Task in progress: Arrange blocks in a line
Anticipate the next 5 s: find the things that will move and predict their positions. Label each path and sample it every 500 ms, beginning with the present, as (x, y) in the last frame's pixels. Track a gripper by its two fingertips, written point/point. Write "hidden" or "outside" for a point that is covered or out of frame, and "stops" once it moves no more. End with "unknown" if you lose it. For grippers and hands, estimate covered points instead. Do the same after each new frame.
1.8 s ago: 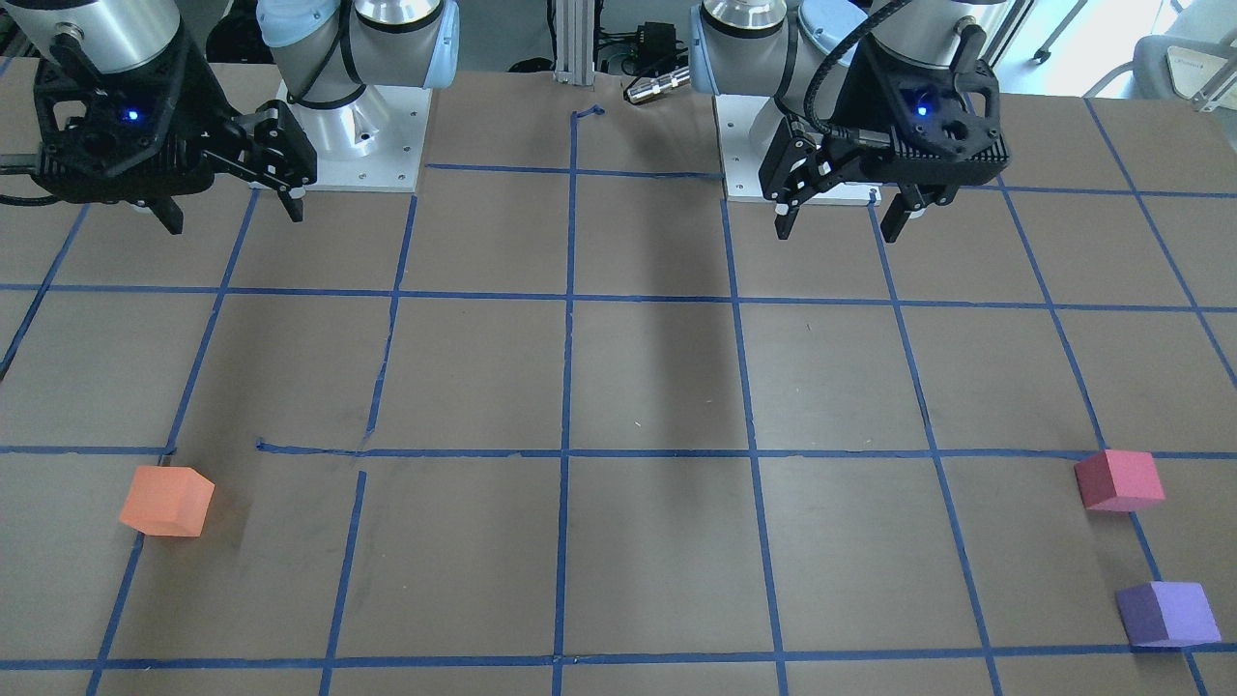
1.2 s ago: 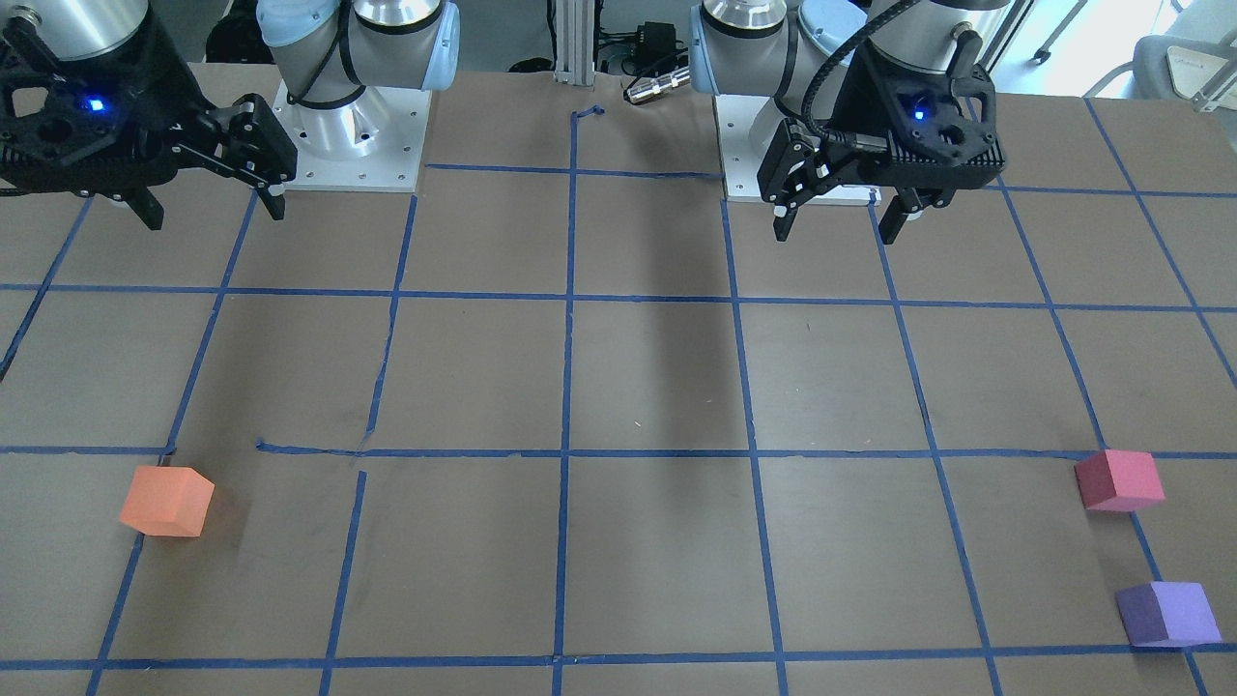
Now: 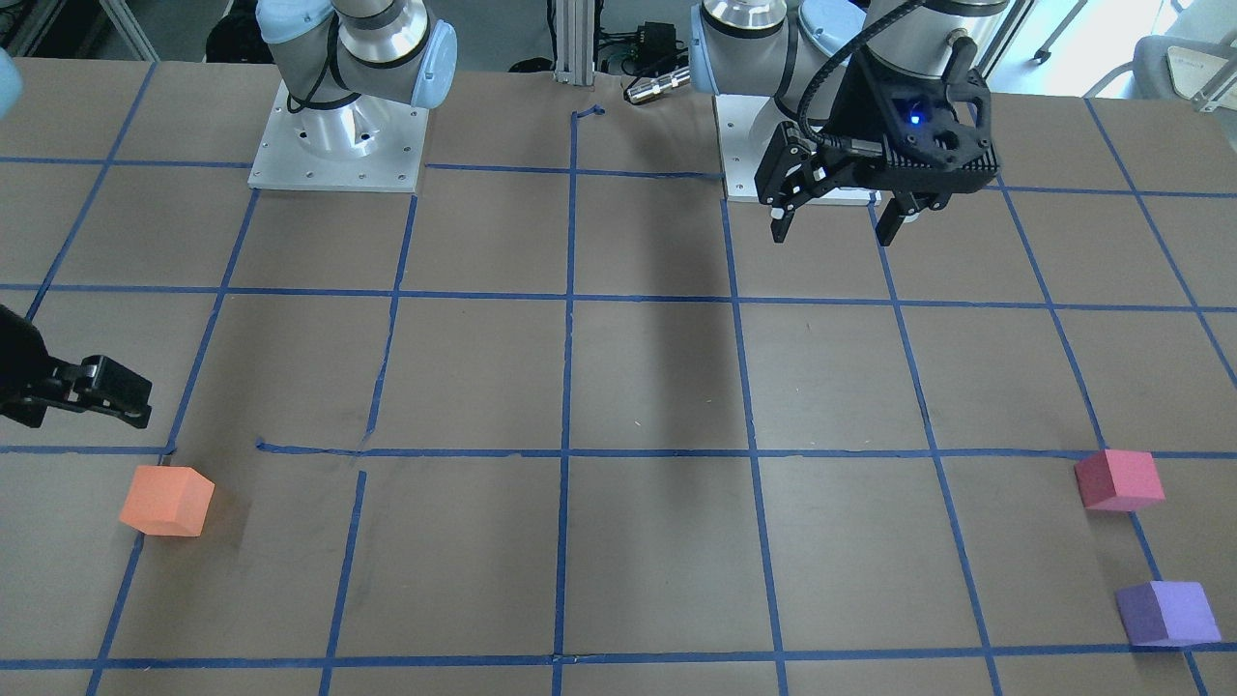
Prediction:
orange block: (168, 501) (168, 501) (168, 501) (168, 501) (168, 501) (308, 504) (467, 508) (527, 505) (582, 502) (609, 501) (606, 501)
robot's right gripper: (142, 415)/(42, 415) (143, 504)/(54, 505) (185, 505)/(104, 507) (199, 499)/(129, 502) (191, 501)/(142, 503) (278, 502)/(226, 503) (482, 494)/(431, 493) (597, 492)/(551, 492) (624, 483)/(580, 482) stops

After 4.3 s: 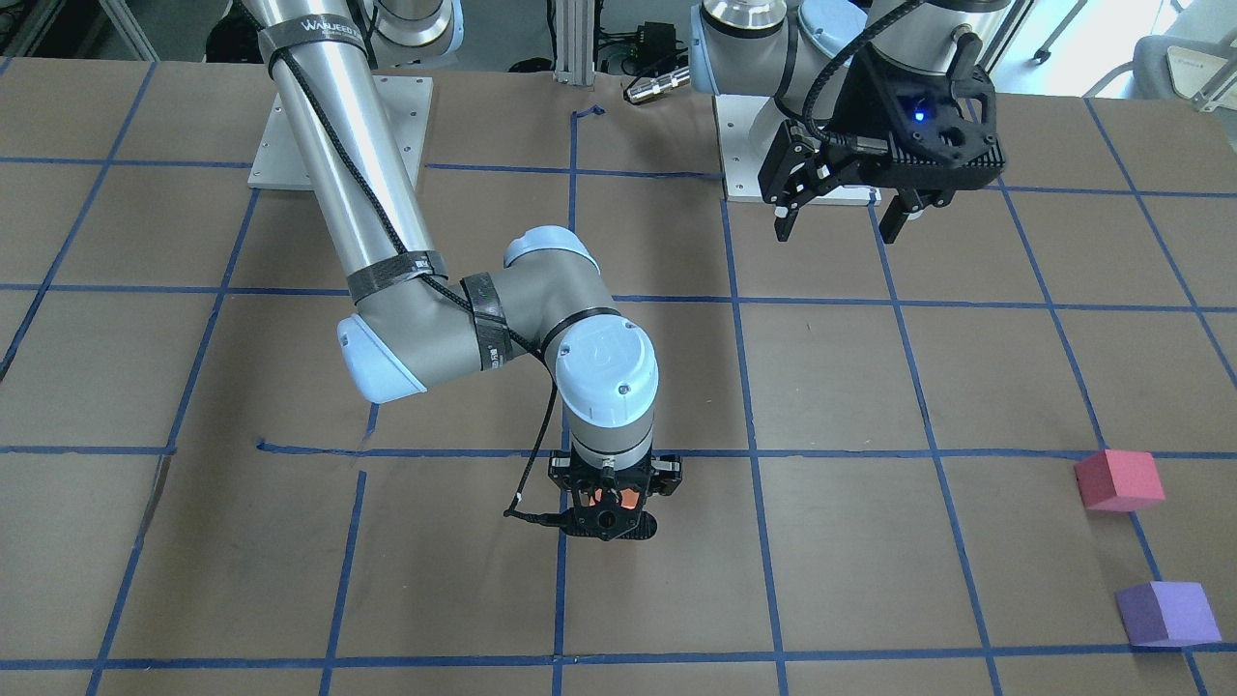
robot's left gripper: (879, 238)/(784, 236) (871, 239)/(778, 237) (871, 240)/(778, 238) (872, 240)/(779, 238) (873, 240)/(780, 238) (874, 237)/(781, 235) (872, 261)/(780, 260) (838, 405)/(756, 407) (803, 479)/(727, 486) (702, 500)/(625, 508) (639, 504)/(565, 507)
robot's right gripper: (630, 482)/(587, 481) (632, 484)/(590, 484) (622, 485)/(579, 485) (613, 482)/(570, 484) (609, 483)/(564, 485) (617, 482)/(545, 485) (512, 471)/(429, 469) (392, 369)/(298, 366) (386, 227)/(286, 228) (385, 207)/(283, 209) (385, 199)/(285, 200)

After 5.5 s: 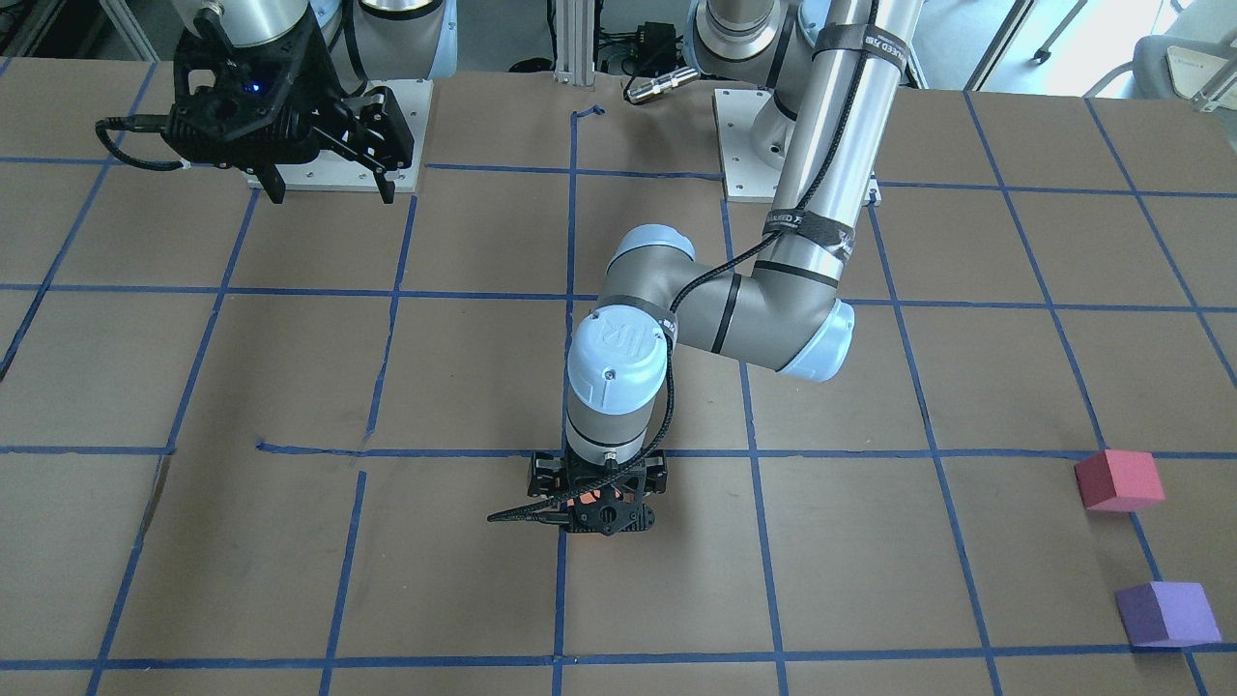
orange block: (593, 493) (594, 493) (606, 496) (636, 505) (739, 535) (911, 568) (1031, 555) (1151, 541) (1171, 544) (1179, 544) (1188, 538)
robot's left gripper: (629, 498)/(556, 500) (629, 499)/(559, 503) (621, 501)/(574, 503) (624, 502)/(582, 504) (755, 546)/(713, 552) (948, 576)/(905, 582) (1118, 566)/(1070, 568) (1184, 547)/(1135, 550) (1203, 563)/(1155, 567) (1195, 545)/(1150, 549) (1206, 543)/(1159, 547)

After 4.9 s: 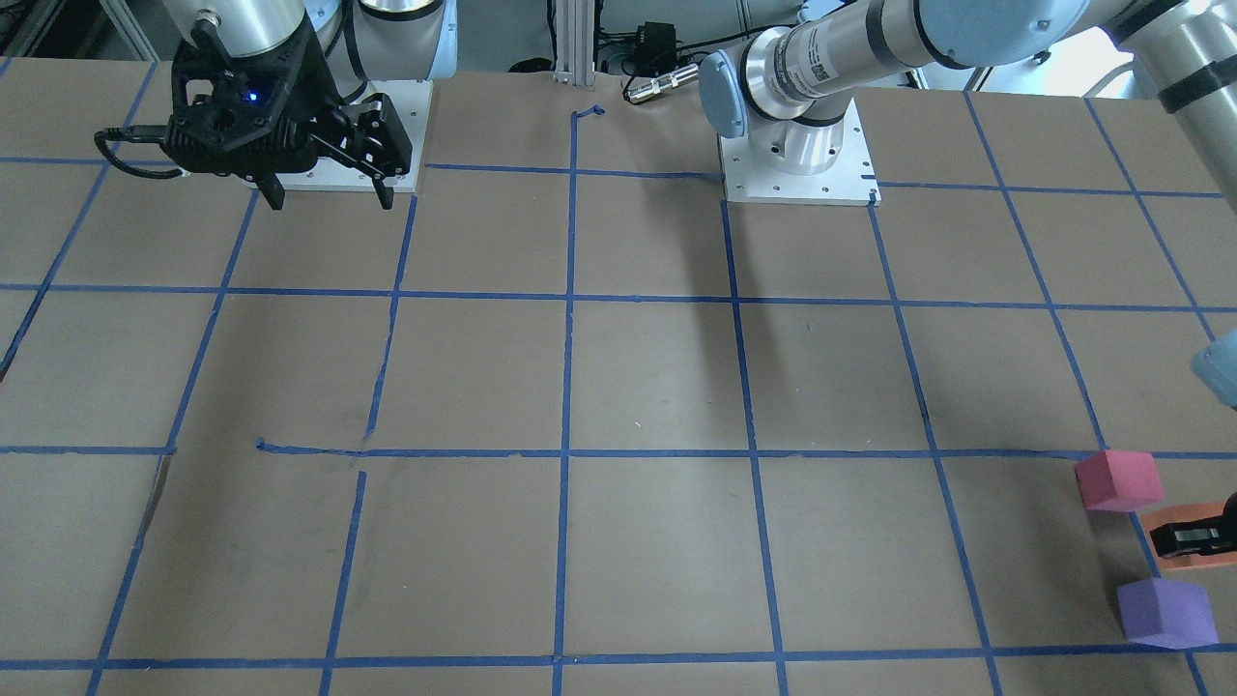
orange block: (1191, 537) (1166, 541) (1144, 545) stops
robot's left gripper: (1208, 543)/(1161, 547) (1177, 541)/(1132, 544) (1157, 554)/(1114, 554) (1154, 560)/(1115, 559) (1146, 551)/(1108, 550) (1161, 556)/(1112, 554) (1191, 557)/(1122, 554) (1205, 468)/(1121, 464) (1136, 336)/(1037, 337) (937, 300)/(841, 306) (870, 274)/(771, 275)

